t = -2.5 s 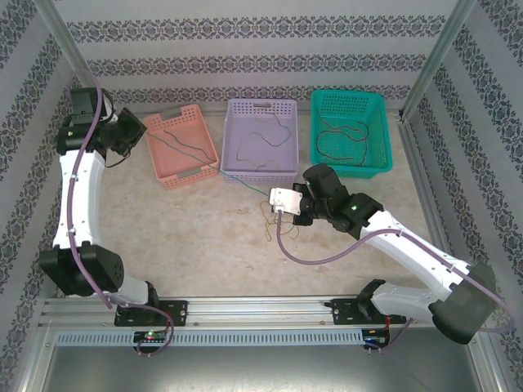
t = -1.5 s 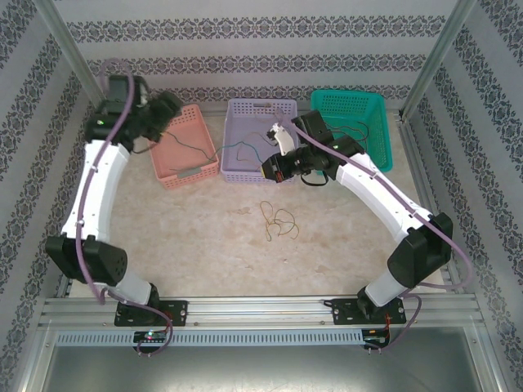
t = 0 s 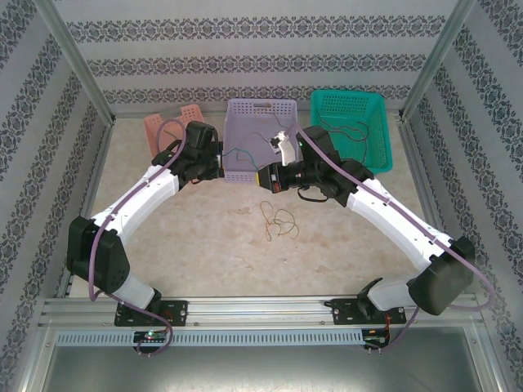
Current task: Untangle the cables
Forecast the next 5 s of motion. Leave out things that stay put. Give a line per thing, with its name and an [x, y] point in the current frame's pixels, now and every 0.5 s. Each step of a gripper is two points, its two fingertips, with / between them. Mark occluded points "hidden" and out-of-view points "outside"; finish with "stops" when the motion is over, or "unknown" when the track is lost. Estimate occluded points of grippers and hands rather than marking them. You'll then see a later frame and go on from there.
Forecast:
green cable: [230, 156] [198, 133] [177, 108] [178, 112] [181, 130] [183, 137] [186, 142] stops
robot's left gripper: [222, 166]/[222, 150] [201, 138]/[201, 137] [176, 89]/[176, 89] [181, 100]/[182, 100] [186, 122]/[187, 121] [190, 130]/[191, 130] [196, 151]/[198, 149] [201, 151]/[203, 148] [189, 151]/[200, 138] [168, 109]/[178, 92] [242, 219]/[254, 205]
robot's right gripper: [256, 179]/[256, 179] [257, 194]/[267, 192] [269, 186]/[280, 185] [273, 191]/[284, 192] [271, 192]/[282, 193] [272, 193]/[283, 194] [272, 196]/[283, 197] [273, 200]/[284, 200] [274, 200]/[285, 200] [296, 196]/[306, 199] [295, 221]/[303, 229]

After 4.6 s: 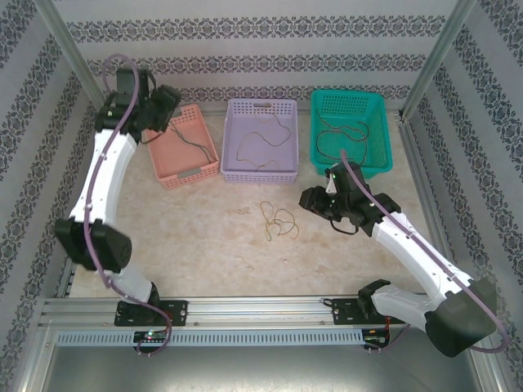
yellow cable: [279, 221] [279, 221] [279, 221] [279, 221] [279, 209] [279, 188] [280, 175] [286, 194] [283, 192] [276, 194] [276, 194]
robot's left gripper: [170, 115]/[178, 99] [248, 224]/[260, 211] [252, 211]/[260, 204] [250, 213]/[258, 208] [242, 215]/[250, 210] [233, 207]/[242, 201] [234, 174]/[246, 165] [261, 173]/[274, 174] [260, 166]/[270, 156] [269, 161]/[278, 149] [278, 152]/[278, 151]
robot's right gripper: [301, 201]/[310, 205] [293, 221]/[302, 229] [298, 224]/[306, 227] [285, 215]/[296, 211] [287, 214]/[288, 214] [298, 168]/[299, 168] [303, 154]/[304, 154] [298, 160]/[299, 160] [298, 161]/[298, 160] [292, 158]/[292, 158] [289, 159]/[289, 159]

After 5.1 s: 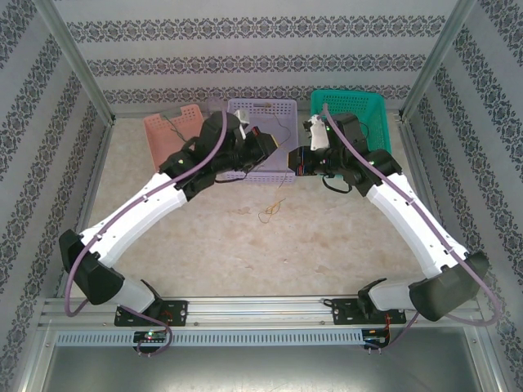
yellow cable: [275, 194] [276, 162] [272, 167] [282, 173] [276, 174] [277, 173] [283, 164] [275, 136] [233, 137] [245, 145] [263, 150]
robot's left gripper: [275, 144]/[275, 144] [270, 109]/[270, 109] [275, 108]/[275, 107] [284, 118]/[285, 118] [287, 120]/[287, 120] [286, 119]/[286, 119] [283, 114]/[283, 114] [192, 59]/[192, 59] [93, 78]/[93, 78] [78, 101]/[78, 100] [179, 135]/[179, 135]
robot's right gripper: [289, 161]/[289, 161] [298, 163]/[308, 165] [293, 181]/[300, 192] [281, 171]/[286, 186] [271, 175]/[278, 189] [263, 175]/[268, 185] [272, 178]/[272, 178] [339, 178]/[339, 179] [365, 181]/[366, 182] [385, 179]/[385, 180] [347, 77]/[348, 77]

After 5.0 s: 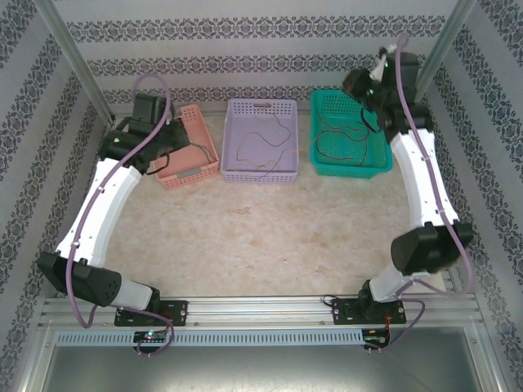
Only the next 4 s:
robot's left gripper: [178, 135]/[178, 135] [240, 118]/[240, 118] [256, 136]/[257, 136] [253, 93]/[253, 93] [249, 134]/[252, 133] [235, 129]/[254, 122] [202, 128]/[223, 118] [139, 175]/[170, 161] [142, 205]/[172, 202]
robot's right gripper: [348, 79]/[349, 79] [303, 53]/[304, 53] [278, 87]/[279, 87] [291, 86]/[291, 86] [290, 89]/[290, 89] [261, 119]/[263, 119] [264, 106]/[279, 110] [331, 151]/[363, 158] [346, 197]/[376, 200]

